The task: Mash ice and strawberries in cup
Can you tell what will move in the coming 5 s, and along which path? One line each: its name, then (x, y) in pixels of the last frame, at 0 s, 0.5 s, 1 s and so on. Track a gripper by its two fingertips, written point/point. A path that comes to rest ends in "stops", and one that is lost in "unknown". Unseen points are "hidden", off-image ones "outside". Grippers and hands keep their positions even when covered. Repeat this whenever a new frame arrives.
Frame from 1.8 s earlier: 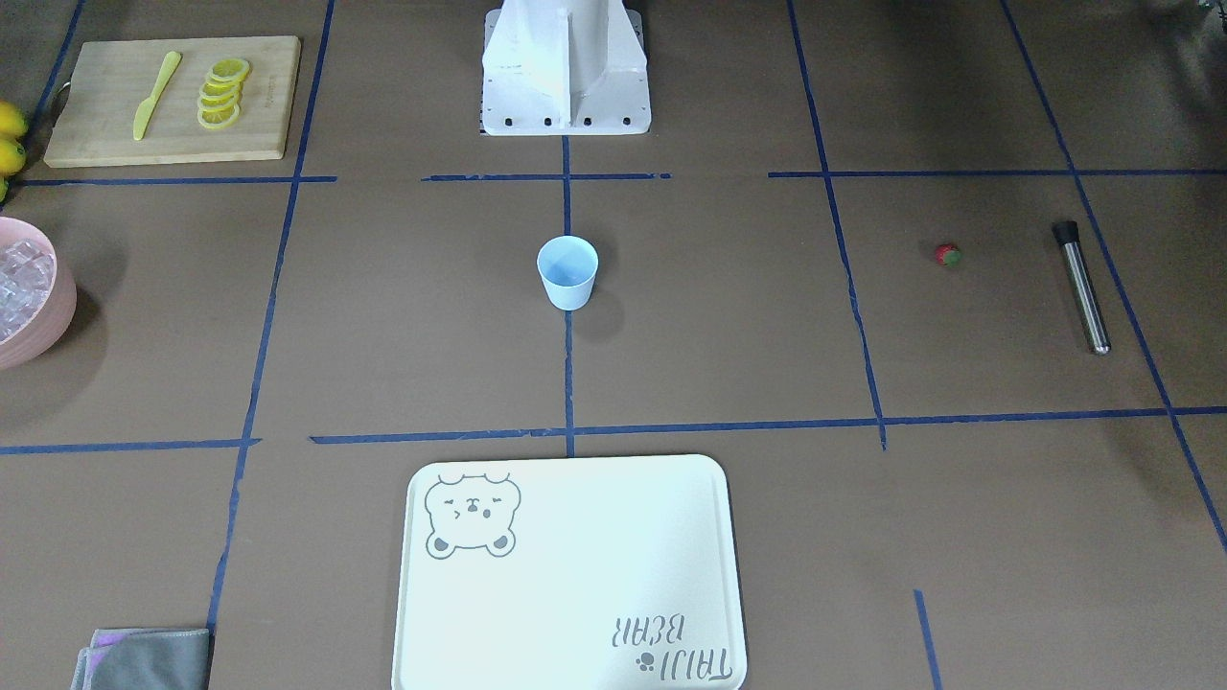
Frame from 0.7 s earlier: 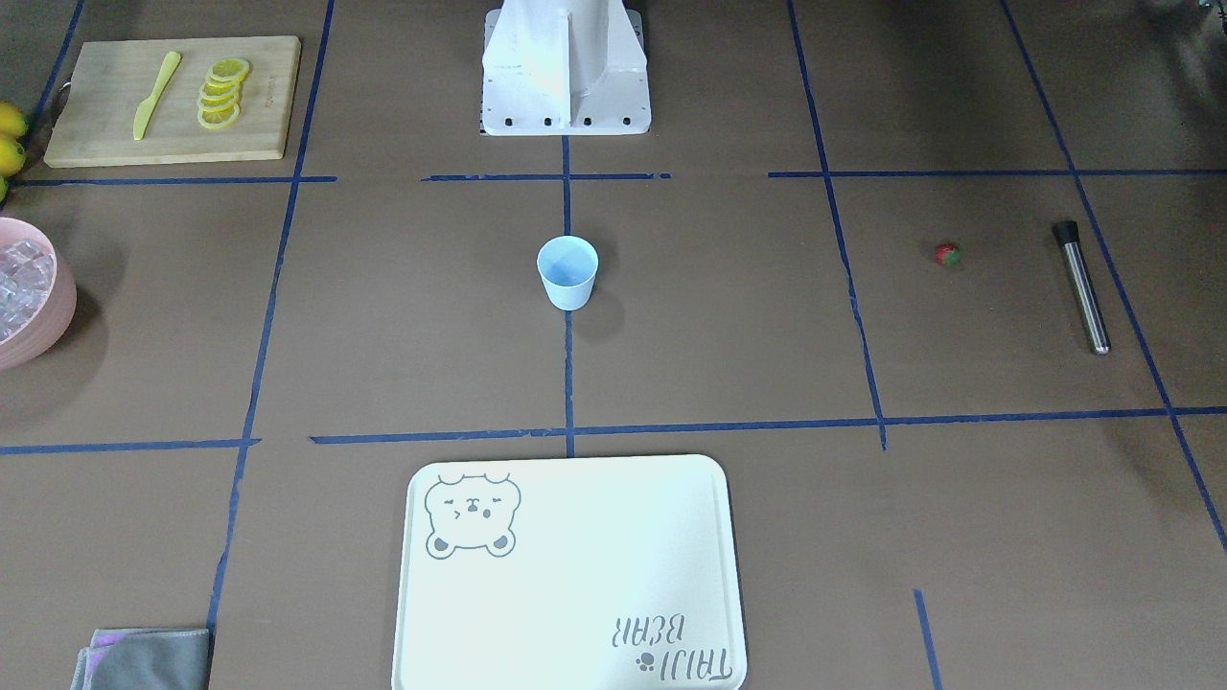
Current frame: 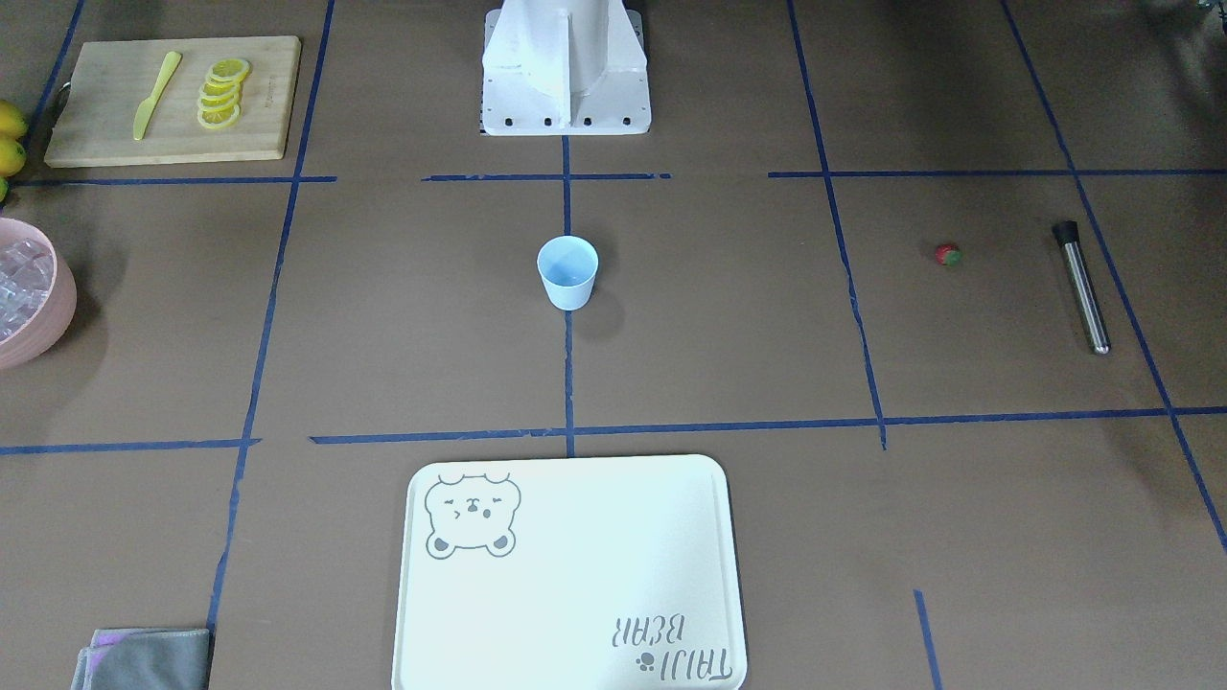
clear ice cube: hidden hidden hidden hidden hidden hidden hidden hidden hidden (355, 307) (423, 288)
robot's right gripper: outside outside outside outside outside outside outside outside (160, 333)/(138, 341) (312, 324)/(292, 331) (441, 288)/(421, 294)

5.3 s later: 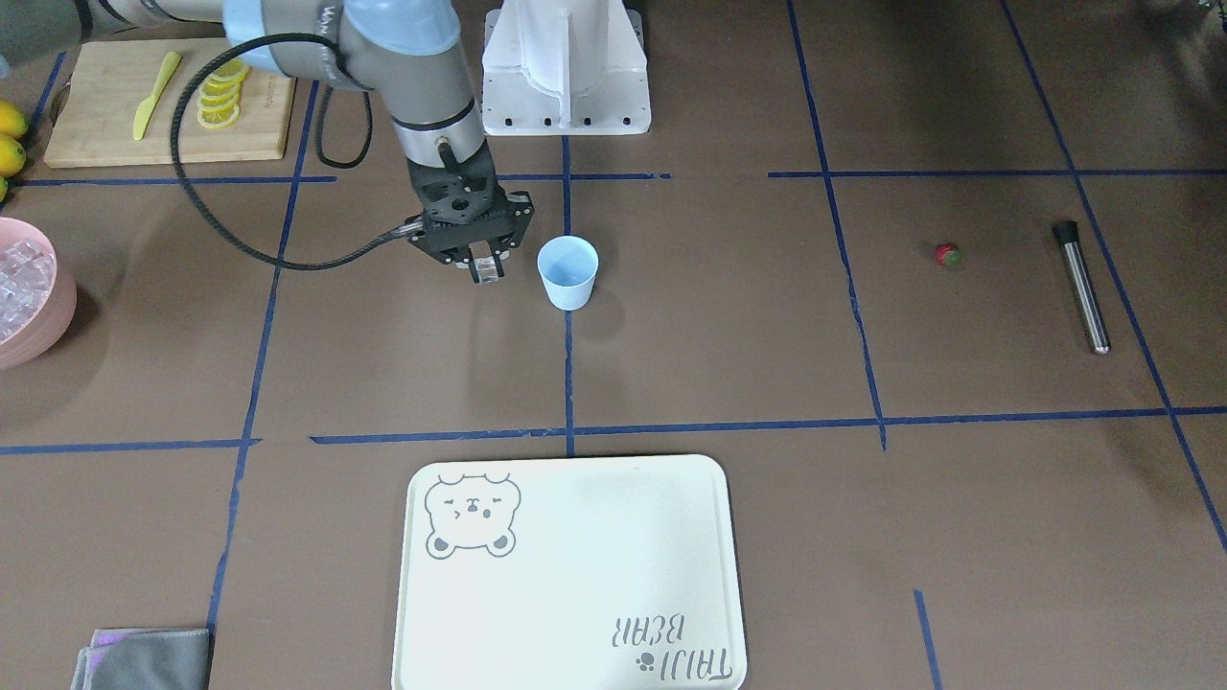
robot's right gripper: (500, 273)/(481, 278) (565, 270)/(547, 273) (570, 263)/(552, 266) (583, 254)/(541, 262) (594, 245)/(526, 256) (507, 259)/(432, 271) (322, 262)/(239, 286) (121, 246)/(31, 283) outside outside outside

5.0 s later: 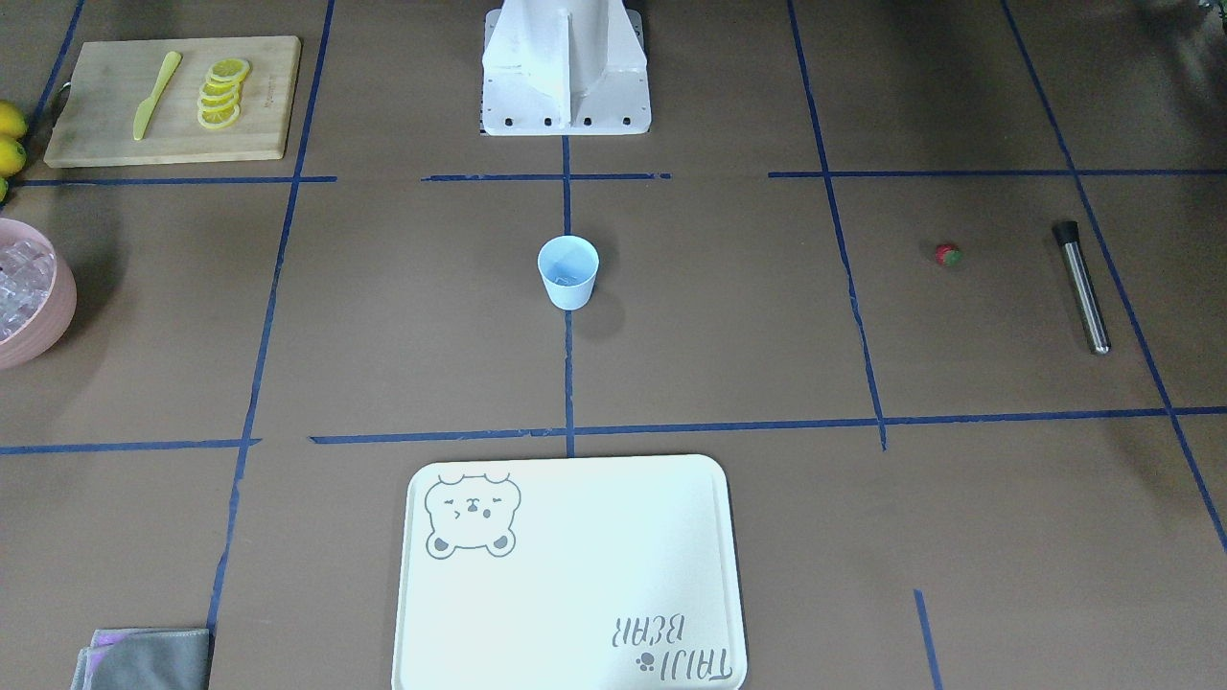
clear ice cube: hidden hidden hidden hidden hidden hidden (351, 270) (431, 265) (560, 255) hidden hidden
robot's right gripper: outside (11, 272)/outside (15, 278)/outside (12, 285)/outside outside (56, 278)/(36, 285) (284, 280)/(265, 284) (471, 265)/(453, 267) (574, 260)/(556, 260) (583, 259)/(567, 259) (591, 257)/(553, 256)

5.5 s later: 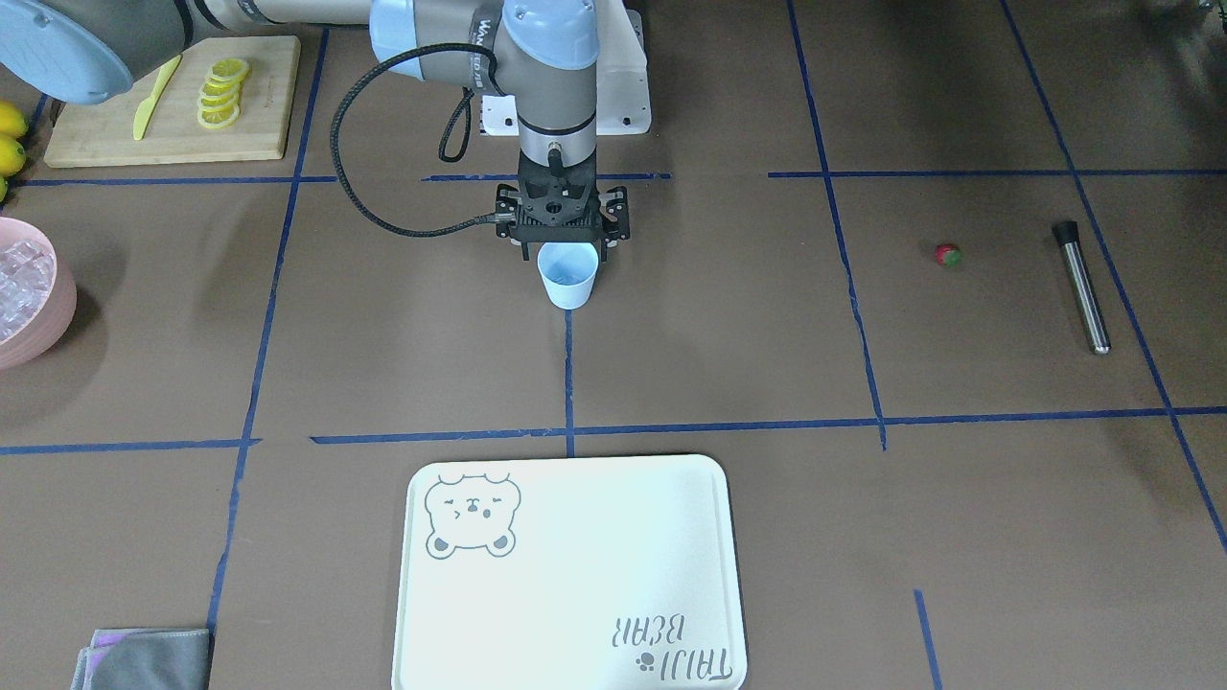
robot's right gripper: (599, 257)/(529, 256) (501, 272)/(424, 280) (295, 278)/(209, 301) (112, 272)/(22, 303) (30, 271)/outside outside outside outside (1, 273)/outside (3, 277)/outside outside

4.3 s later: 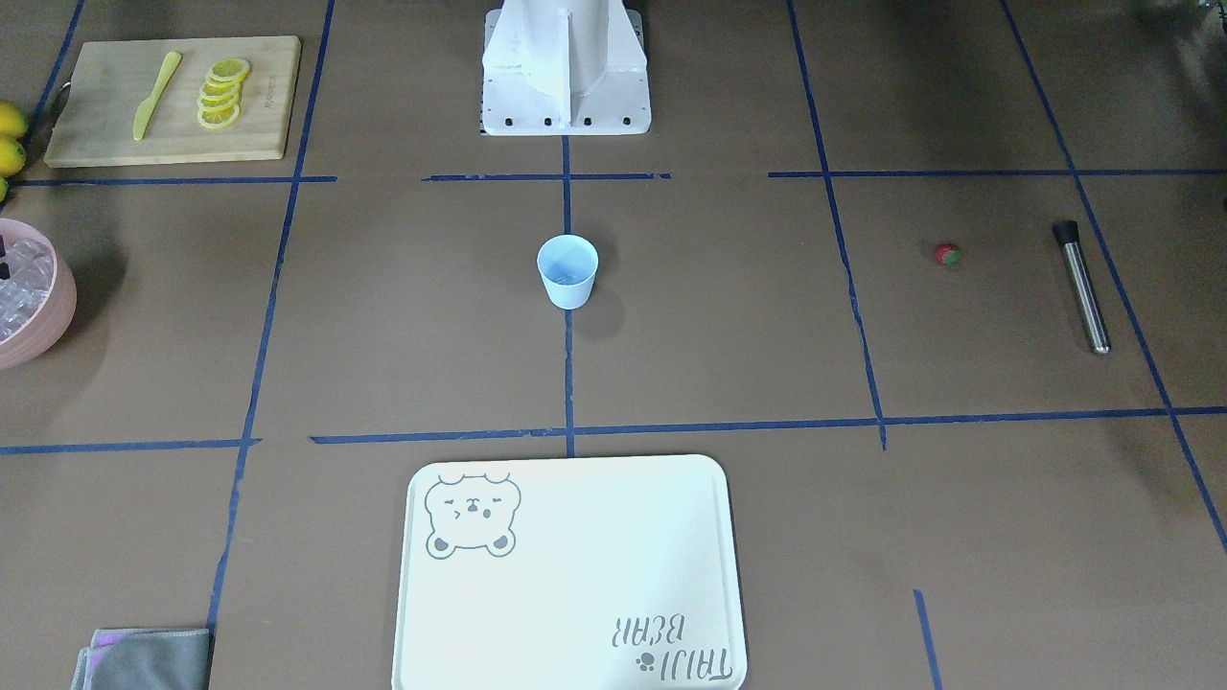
clear ice cube: hidden hidden hidden hidden hidden (483, 261) (523, 261) (573, 261) hidden hidden hidden
robot's right gripper: (6, 273)/outside outside outside (43, 293)/(21, 297) (270, 289)/(250, 292) (458, 271)/(440, 272) (561, 263)/(543, 263) (582, 265)/(566, 265) (583, 264)/(557, 264) (603, 257)/(538, 258) (570, 273)/(495, 275)

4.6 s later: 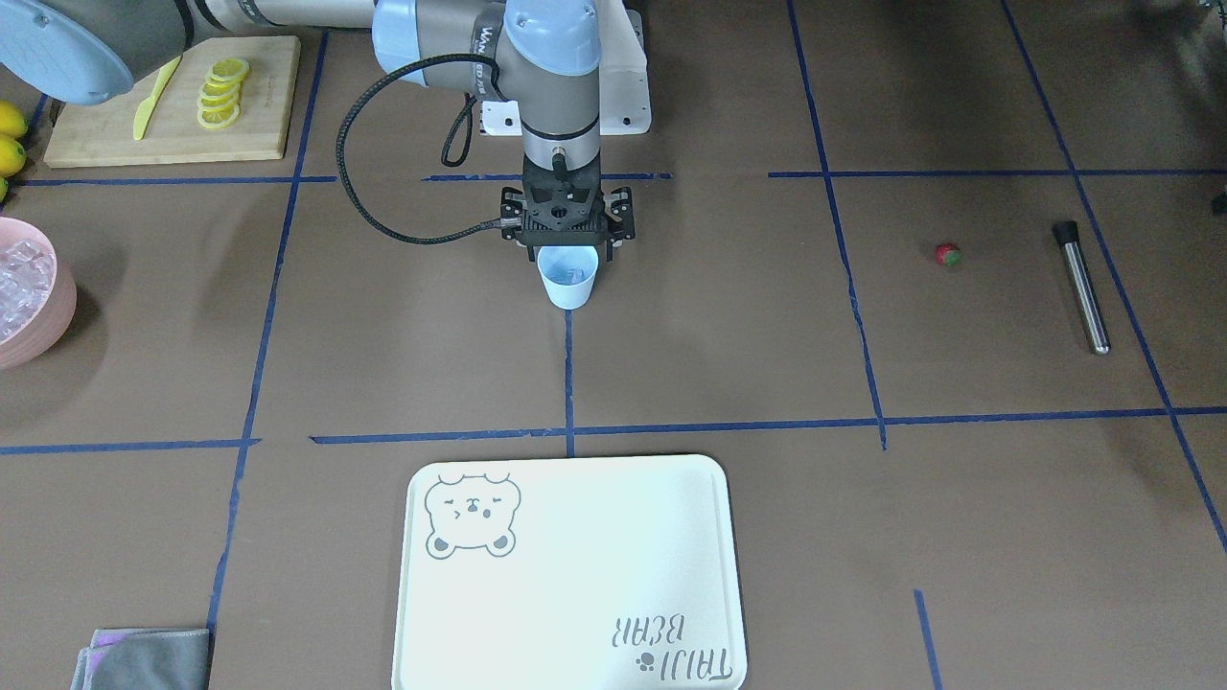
robot's left gripper: outside/(1210, 212) outside/(1210, 212) outside/(1206, 214) outside/(1208, 220) outside/(1212, 229) outside/(1216, 237) outside/(1210, 246) (1165, 284)/(1097, 260) (1059, 279)/(996, 264) (1008, 271)/(948, 263) (982, 268)/(923, 263)
robot's right gripper: (605, 257)/(536, 257) (552, 278)/(476, 281) (350, 296)/(265, 310) (53, 289)/outside outside outside stops

